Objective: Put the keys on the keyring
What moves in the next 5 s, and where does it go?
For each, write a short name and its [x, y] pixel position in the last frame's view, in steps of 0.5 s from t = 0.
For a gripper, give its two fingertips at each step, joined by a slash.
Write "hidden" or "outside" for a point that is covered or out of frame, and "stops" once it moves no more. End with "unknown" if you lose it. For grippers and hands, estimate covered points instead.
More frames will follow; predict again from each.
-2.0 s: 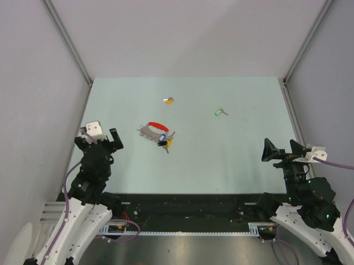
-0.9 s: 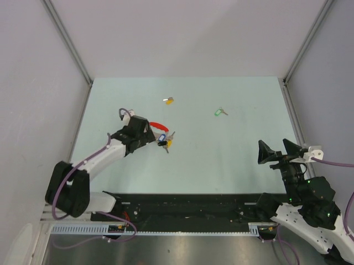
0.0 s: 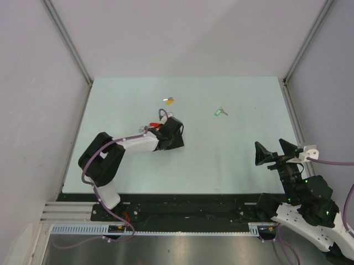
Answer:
red-handled keyring with tagged keys: [157, 134] [158, 134] [160, 134] [165, 136] [179, 142] [187, 145] stops
robot's left gripper: [174, 146]/[182, 144] [178, 136]/[193, 135] [144, 130]/[159, 126] [154, 137]/[168, 136] [179, 152]/[191, 153] [169, 151]/[176, 152] [174, 158]/[180, 158] [184, 162]/[191, 163] [150, 133]/[160, 133] [131, 136]/[144, 135] [128, 135]/[141, 134]
robot's right gripper: [256, 141]/[279, 138] [256, 142]/[278, 138] [254, 142]/[277, 138] [254, 143]/[276, 138] [253, 143]/[275, 138] [252, 144]/[274, 138] [251, 144]/[274, 138] [246, 141]/[269, 135] [203, 153]/[220, 143] [188, 159]/[199, 154] [181, 160]/[186, 158]

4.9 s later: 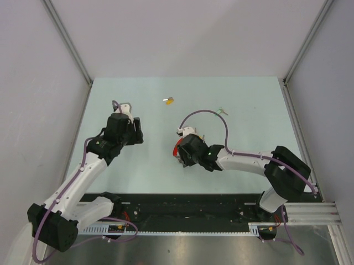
robot's right gripper: [182, 160]/[188, 157] [187, 161]/[188, 160] [186, 155]/[190, 152] [188, 160]/[190, 159] [184, 165]/[186, 163] [186, 158]/[188, 156] [187, 155]/[189, 154] [186, 157]/[188, 156] [189, 158]/[189, 157] stops

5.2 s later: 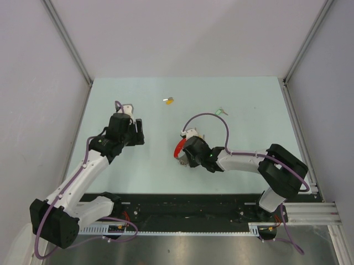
red-handled keyring with tagged keys: [188, 148] [189, 149] [189, 149] [189, 149] [189, 149] [189, 149] [189, 149] [189, 149] [184, 150] [180, 164] [180, 170]
robot's left gripper: [129, 137]/[143, 136] [129, 137]/[143, 137] [129, 137]/[143, 137] [129, 137]/[143, 137] [129, 137]/[143, 137] [130, 137]/[144, 137] [137, 136]/[152, 139] [145, 131]/[160, 140] [162, 122]/[171, 140] [169, 134]/[176, 151] [173, 155]/[180, 168]
robot's right gripper: [189, 160]/[190, 159] [189, 161]/[191, 161] [188, 161]/[191, 159] [187, 165]/[189, 163] [187, 165]/[189, 164] [187, 165]/[189, 164] [189, 163]/[189, 162] [188, 152]/[188, 152] [187, 144]/[187, 144] [181, 157]/[181, 157] [187, 175]/[187, 175]

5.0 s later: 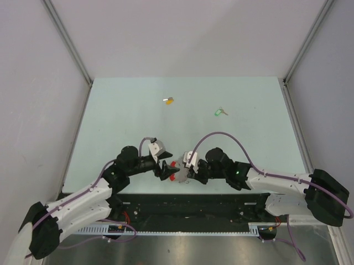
red-handled keyring with tagged keys: [180, 170] [179, 169] [179, 168] [179, 168] [179, 167] [180, 167] [179, 160] [175, 154] stops
key with green tag: [221, 112] [221, 112] [221, 112] [221, 112] [221, 112] [221, 112] [221, 112] hidden hidden [221, 112] [217, 120]
robot's left gripper: [173, 155]/[180, 168] [181, 162]/[183, 175] [183, 168]/[184, 174] [185, 170]/[185, 174] [186, 172]/[186, 174] [187, 174]/[187, 174] [183, 166]/[183, 166] [179, 159]/[179, 159] stops
robot's right gripper: [187, 176]/[187, 176] [186, 174]/[186, 174] [186, 174]/[186, 174] [186, 174]/[186, 174] [186, 174]/[186, 174] [186, 174]/[187, 172] [195, 149]/[205, 141] [213, 118]/[222, 118] [218, 104]/[225, 104] [222, 108]/[224, 107] [221, 116]/[221, 116]

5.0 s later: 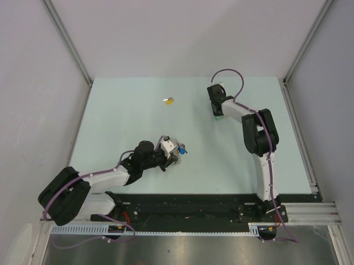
red-handled keyring with tagged keys: [174, 152] [169, 148] [168, 148] [166, 148] [166, 148] [166, 148] [166, 148] [167, 149] [170, 154] [172, 158] [173, 160]
key with green tag: [220, 116] [197, 148] [201, 154] [204, 158] [204, 158] [204, 158] [204, 157] [203, 158] [195, 161] [188, 165] [187, 166]
robot's left gripper: [177, 158]/[177, 158] [171, 154]/[171, 154] [168, 156]/[168, 156] [167, 154]/[167, 154] [167, 154]/[167, 154] [167, 154]/[167, 154] [167, 154]/[167, 154] [168, 156]/[168, 156] [174, 160]/[174, 160] [177, 166]/[177, 166] [178, 167]/[178, 167]
robot's right gripper: [222, 112]/[222, 112] [197, 140]/[197, 140] [198, 158]/[201, 155] [195, 152]/[199, 149] [197, 155]/[200, 154] [198, 157]/[200, 156] [200, 156]/[200, 156] [202, 155]/[202, 155] [192, 156]/[192, 156] [185, 162]/[185, 162] [184, 165]/[184, 165]

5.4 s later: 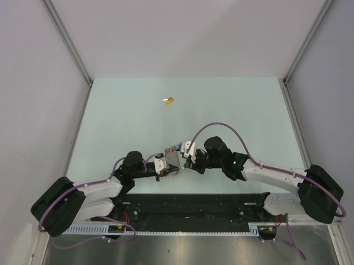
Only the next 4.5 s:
key with green tag: [186, 166] [187, 169] [185, 172] stops
robot's right gripper: [184, 166]/[184, 166] [185, 169]/[185, 169] [185, 172]/[185, 172] stops

